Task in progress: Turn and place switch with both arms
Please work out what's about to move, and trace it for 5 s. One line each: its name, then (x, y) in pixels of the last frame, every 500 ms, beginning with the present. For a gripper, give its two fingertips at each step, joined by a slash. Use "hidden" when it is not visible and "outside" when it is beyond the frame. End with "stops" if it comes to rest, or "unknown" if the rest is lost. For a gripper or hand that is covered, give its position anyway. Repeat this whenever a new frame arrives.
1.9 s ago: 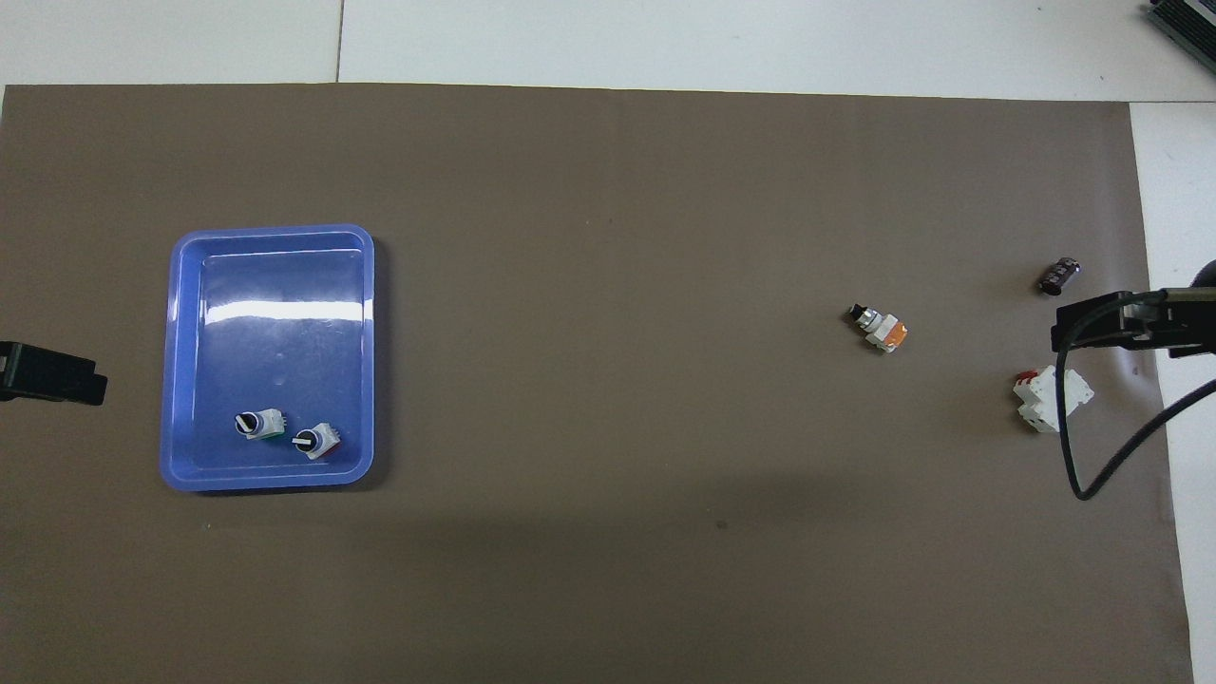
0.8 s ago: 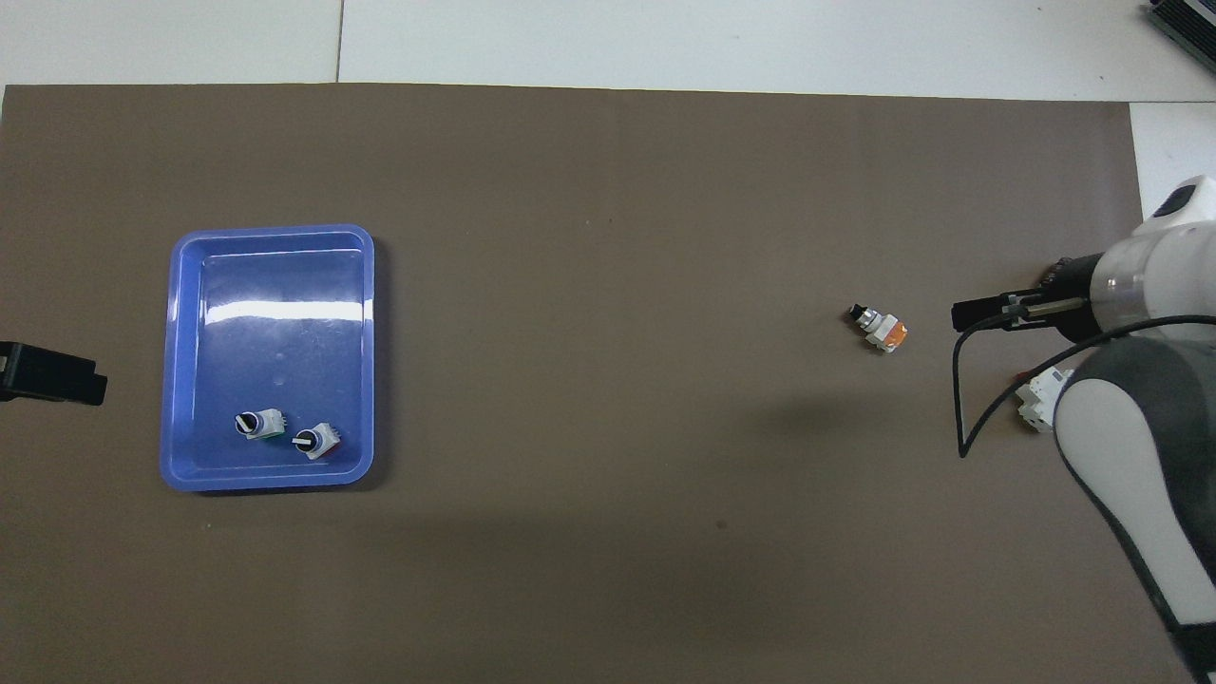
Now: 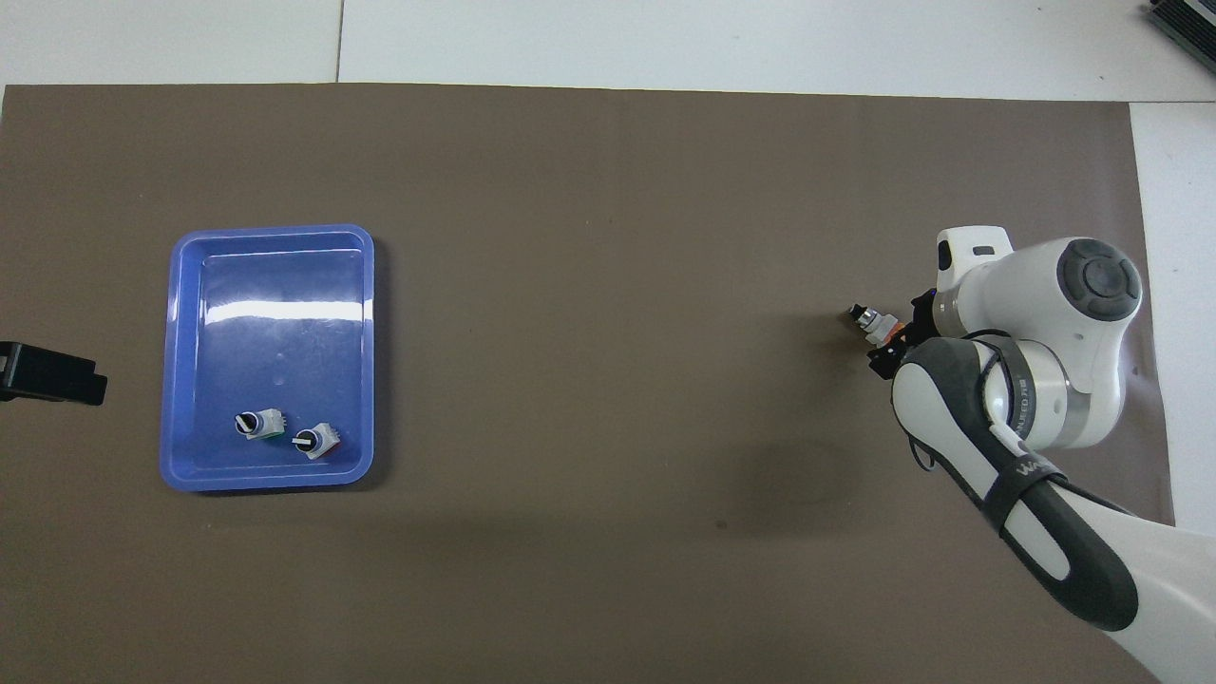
white and orange rotary switch: (878, 327) (878, 327) (839, 316) (675, 297) (553, 273) (480, 306) (462, 320) (462, 319) (462, 321) (458, 325) (455, 336)
robot's left gripper: (90, 389)/outside (90, 389)/outside (90, 389)/outside (90, 389)/outside (202, 384)/(109, 401) (338, 320)/(291, 364) (418, 291)/(392, 329) (433, 297)/(416, 322) (425, 311)/(420, 319) (425, 314)/(419, 321) (424, 325)/(417, 330)
robot's right gripper: (915, 304)/(874, 353) (898, 325)/(877, 350) (849, 310)/(840, 336) (686, 291)/(680, 323) (567, 262)/(560, 301) (496, 293)/(490, 335) (481, 305)/(476, 347) (481, 304)/(476, 346) (480, 305)/(475, 347) (478, 308)/(474, 350) (477, 317)/(473, 359)

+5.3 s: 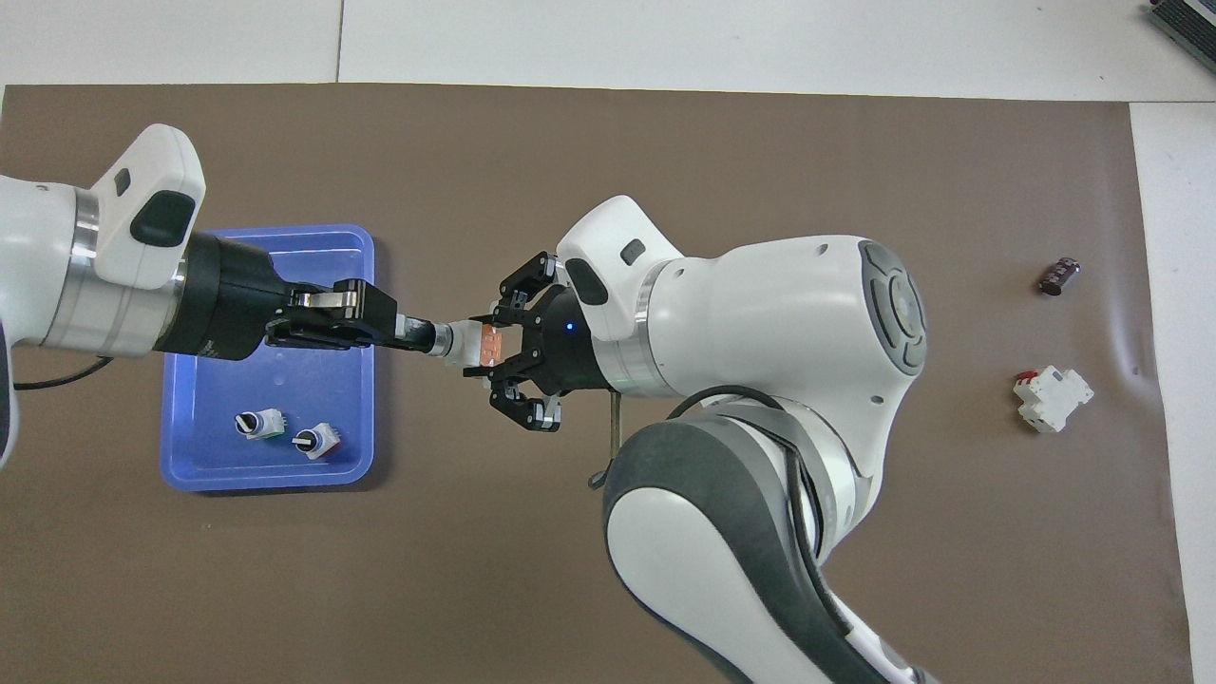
white and orange rotary switch: (454, 342) (450, 346) (448, 348) (442, 356) (441, 359) (438, 364) (411, 389) (384, 394) (341, 380) (293, 348) (277, 340)
robot's left gripper: (422, 336)/(415, 337) (416, 343)/(411, 340) (416, 345)/(411, 339) (404, 358)/(401, 350) (402, 361)/(399, 353) (398, 366)/(395, 357) (381, 395)/(378, 386) (354, 406)/(349, 399) (311, 380)/(307, 372) (256, 343)/(254, 336) (249, 341)/(248, 333)
robot's right gripper: (476, 325)/(472, 368) (472, 329)/(468, 372) (471, 329)/(468, 372) (463, 338)/(460, 381) (461, 341)/(458, 383) (464, 336)/(458, 383) (522, 260)/(498, 359) (685, 178)/(651, 266) (795, 164)/(734, 232) (972, 185)/(886, 230) (1166, 276)/(1063, 287)

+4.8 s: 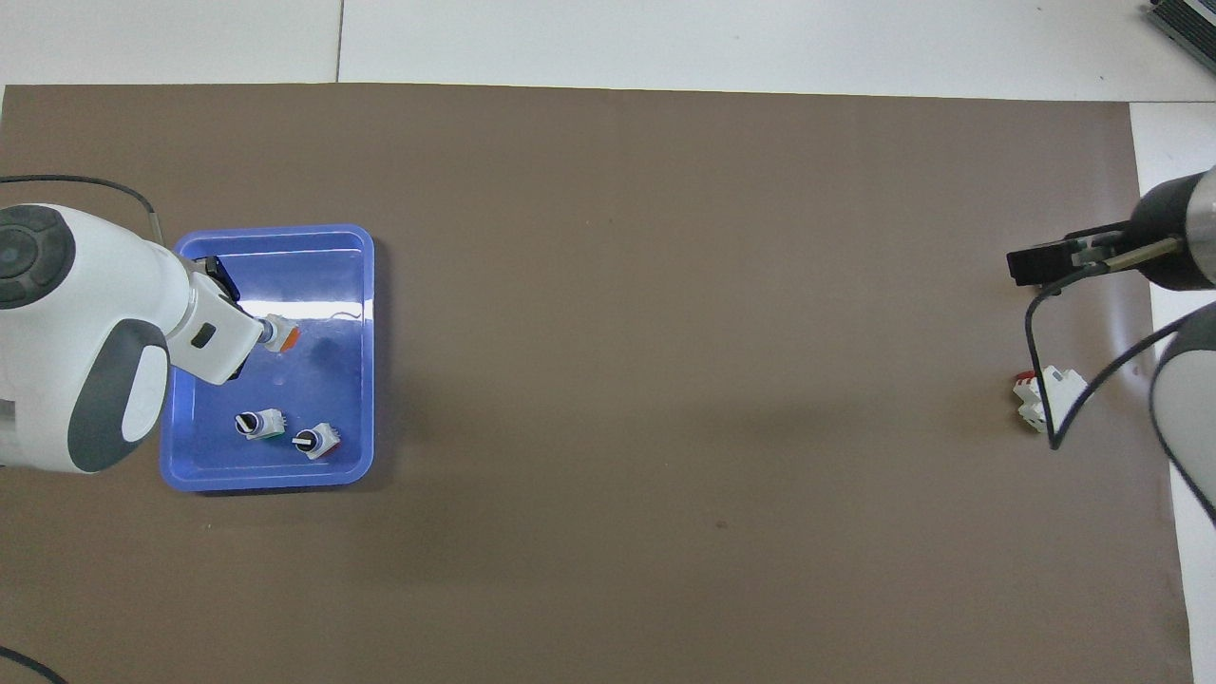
white and orange rotary switch: (274, 332) (283, 353) stops
robot's left gripper: (244, 333)/(243, 326) (252, 354)/(252, 345) (247, 371)/(244, 337) (243, 412)/(209, 346) (260, 410)/(195, 368) (218, 393)/(138, 361) (183, 318)/(88, 316) (129, 295)/(26, 295) (122, 325)/(11, 328) (109, 354)/outside (101, 350)/outside
robot's right gripper: (1126, 242)/(1025, 264) (1182, 323)/(1079, 329) (1183, 332)/(1077, 341) stops

